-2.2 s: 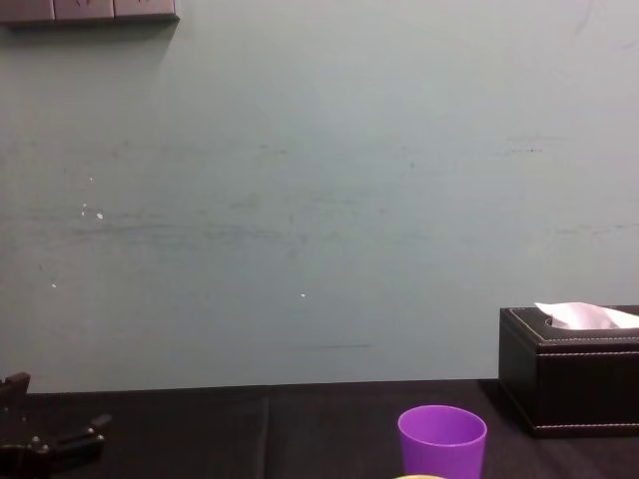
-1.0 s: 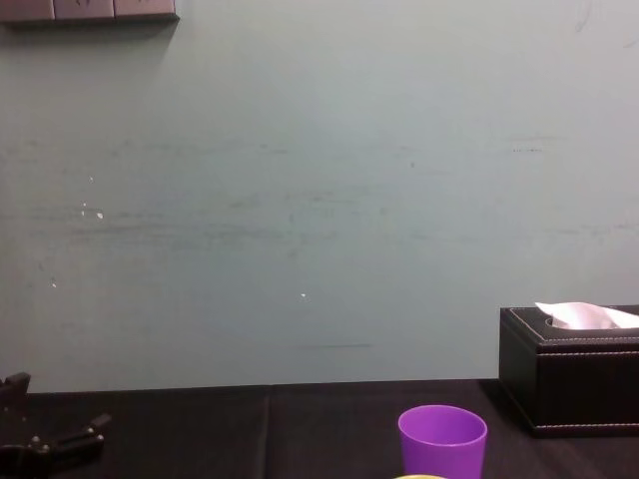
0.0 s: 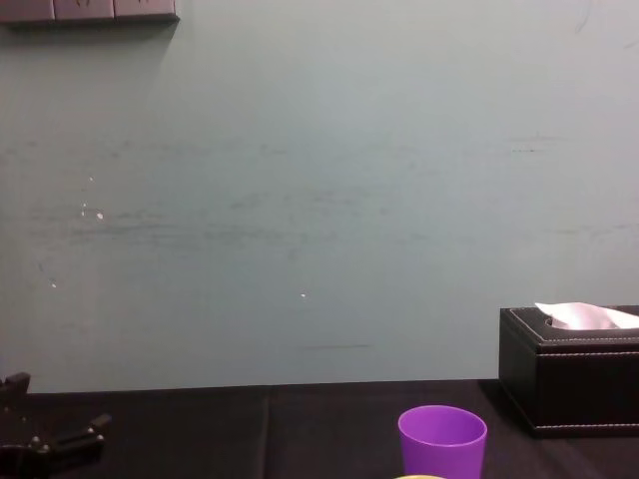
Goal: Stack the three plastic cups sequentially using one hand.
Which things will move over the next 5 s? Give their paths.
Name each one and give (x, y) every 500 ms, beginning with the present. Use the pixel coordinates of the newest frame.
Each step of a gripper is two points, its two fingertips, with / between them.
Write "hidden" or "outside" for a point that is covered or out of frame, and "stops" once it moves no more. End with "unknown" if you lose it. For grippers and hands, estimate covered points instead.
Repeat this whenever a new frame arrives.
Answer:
blue plastic cup: hidden (609, 477) (611, 460) (578, 406) (513, 357) (470, 352) (452, 362) (448, 373) (445, 384) (444, 400) (443, 448)
right gripper: outside outside (594, 455)/(635, 419) (551, 402)/(593, 371) (481, 347)/(522, 321) (439, 342)/(478, 317) (422, 353)/(461, 328) (418, 364)/(457, 338) (415, 376)/(454, 349) (414, 380)/(455, 350) (410, 381)/(461, 341)

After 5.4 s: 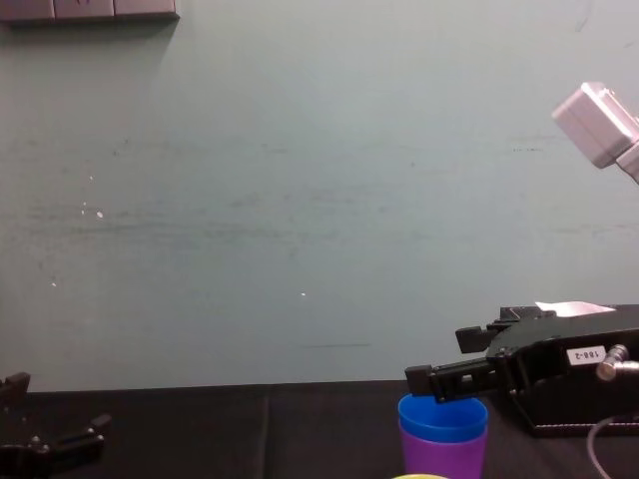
right gripper: (410, 381)/(461, 340) (433, 383)/(483, 343) (493, 429)/(538, 375) outside outside outside outside outside outside outside outside

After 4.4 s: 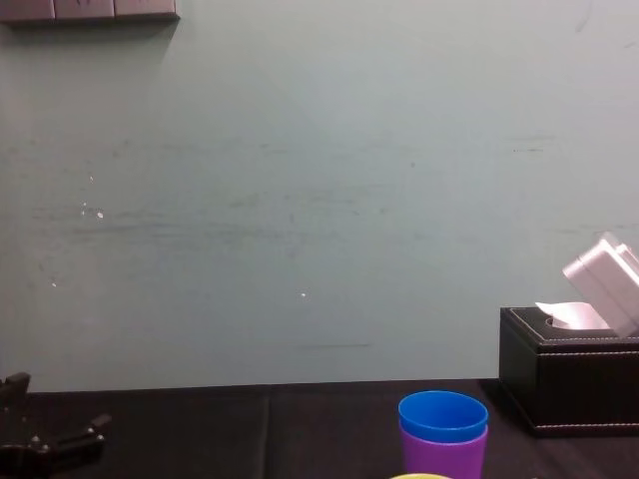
yellow-green plastic cup: (419, 477) (418, 477) (423, 475) (448, 448) (462, 364) (460, 342) (451, 353) (445, 366) (443, 371) (443, 403) (443, 435)
right gripper: outside outside outside (413, 458)/(458, 435) (427, 363)/(468, 335) (428, 340)/(466, 316) (420, 352)/(457, 327) (414, 366)/(452, 340) (413, 371)/(451, 345) (412, 372)/(452, 341) (416, 370)/(460, 333)

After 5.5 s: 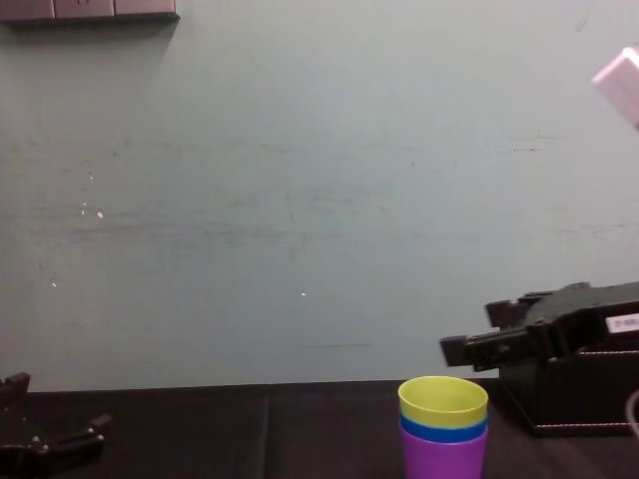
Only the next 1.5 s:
right gripper: (445, 351)/(491, 314) (557, 360)/(606, 321) (637, 439)/(605, 400) (637, 438)/(603, 398)

